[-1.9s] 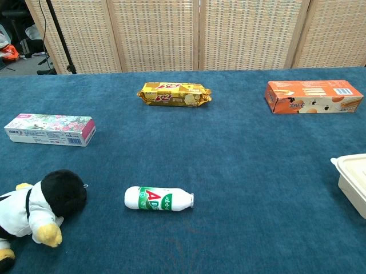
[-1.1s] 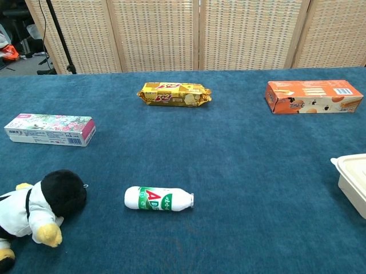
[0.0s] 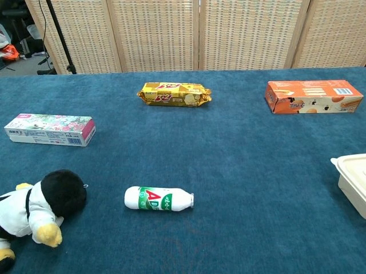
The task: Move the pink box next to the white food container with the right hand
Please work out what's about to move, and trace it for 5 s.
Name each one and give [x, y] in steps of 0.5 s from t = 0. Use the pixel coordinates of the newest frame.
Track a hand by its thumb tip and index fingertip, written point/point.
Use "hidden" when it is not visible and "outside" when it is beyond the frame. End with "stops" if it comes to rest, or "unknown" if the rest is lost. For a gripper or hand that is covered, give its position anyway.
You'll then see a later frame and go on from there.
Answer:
pink floral box: [50, 130] [50, 130] [50, 130] [50, 130] [50, 130] [50, 130] [50, 130] [50, 130] [63, 132] [76, 135] [87, 137]
left robot hand: outside outside outside outside outside outside outside [20, 134]/[19, 111] [31, 135]/[32, 111] [39, 141]/[44, 115] [46, 146]/[53, 119]

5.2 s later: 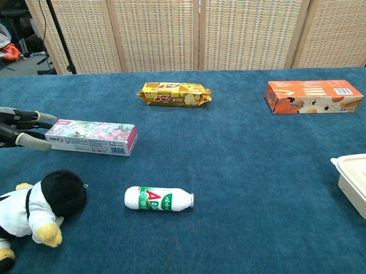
pink floral box: [91, 138] [116, 142] [138, 146] [160, 151] [179, 156] [192, 159] [201, 160] stops
left robot hand: [50, 147]/[57, 119] [72, 152]/[79, 123] [94, 155]/[101, 125] [117, 162]/[122, 130] [137, 167]/[140, 133] [152, 167]/[153, 131] [163, 164]/[162, 127] [123, 139]/[128, 92] [53, 117]/[68, 49] [13, 132]/[34, 54] [0, 155]/[23, 76]

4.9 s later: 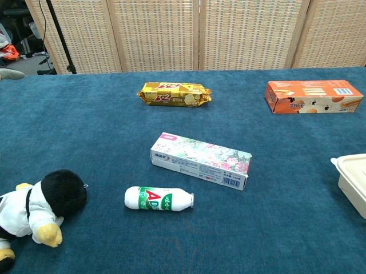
pink floral box: [201, 160] [201, 160] [201, 160] [201, 160] [201, 160] [201, 160] [201, 160] [201, 160] [201, 160] [198, 157] [195, 154]
left robot hand: [0, 155]/[23, 75] [0, 156]/[20, 77] [0, 158]/[20, 79] [0, 154]/[17, 74] [0, 151]/[14, 70] [0, 149]/[10, 67] [0, 146]/[7, 64] [0, 146]/[7, 65] [0, 148]/[8, 67] [0, 151]/[10, 70] [0, 153]/[13, 72]
right robot hand: outside [361, 159]/[338, 85] [313, 157]/[292, 86] [283, 164]/[262, 94] [274, 175]/[254, 106] [252, 186]/[234, 116] [233, 189]/[215, 121] [222, 184]/[205, 120] [218, 177]/[200, 116] [212, 170]/[196, 112] [207, 163]/[191, 107]

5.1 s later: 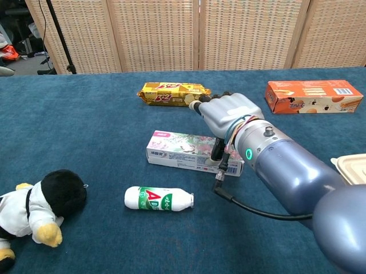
pink floral box: [195, 153] [192, 150] [189, 145] [189, 141] stops
left robot hand: [0, 153]/[13, 73] [0, 152]/[12, 72] [0, 154]/[15, 75] [0, 156]/[17, 76] [0, 156]/[18, 76] [0, 157]/[21, 78] [0, 153]/[20, 73] [0, 146]/[11, 64] [0, 144]/[10, 63] [0, 140]/[7, 59] [0, 140]/[5, 59]
right robot hand: [206, 162]/[190, 106] [201, 162]/[185, 108] [196, 155]/[181, 103] [195, 148]/[182, 98] [200, 149]/[181, 99] [216, 150]/[186, 105] [219, 149]/[188, 114] [207, 155]/[174, 129] [189, 156]/[154, 135] [173, 158]/[139, 140] [160, 163]/[127, 147]

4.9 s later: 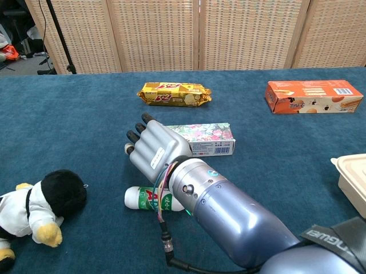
pink floral box: [189, 141] [189, 141] [191, 140] [209, 139] [230, 141] [240, 142] [251, 142] [265, 139] [277, 138] [291, 136] [304, 135]
left robot hand: [0, 139]/[5, 58] [0, 142]/[6, 60] [0, 143]/[10, 62] [0, 144]/[11, 63] [0, 145]/[11, 63] [0, 145]/[11, 64] [0, 148]/[14, 67] stops
right robot hand: [160, 163]/[126, 147] [160, 162]/[128, 148] [170, 151]/[139, 135] [190, 148]/[160, 131] [209, 148]/[179, 130] [218, 146]/[188, 125] [231, 143]/[201, 119] [247, 139]/[218, 113] [261, 137]/[231, 111] [274, 136]/[246, 109] [288, 134]/[259, 107]

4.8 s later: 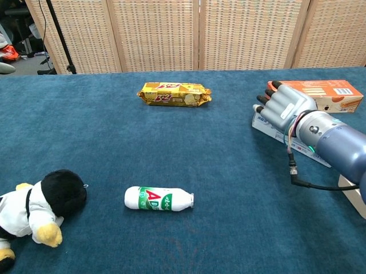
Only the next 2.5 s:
pink floral box: [300, 135] [311, 135] [320, 134] stops
left robot hand: [0, 150]/[14, 70] [0, 150]/[14, 70] [0, 150]/[14, 70] [0, 151]/[15, 71] [0, 155]/[20, 76] [1, 159]/[25, 82]
right robot hand: [283, 134]/[254, 107] [295, 134]/[266, 107] [301, 132]/[273, 106] [278, 115]/[248, 87] [278, 107]/[249, 66] [337, 120]/[317, 63]

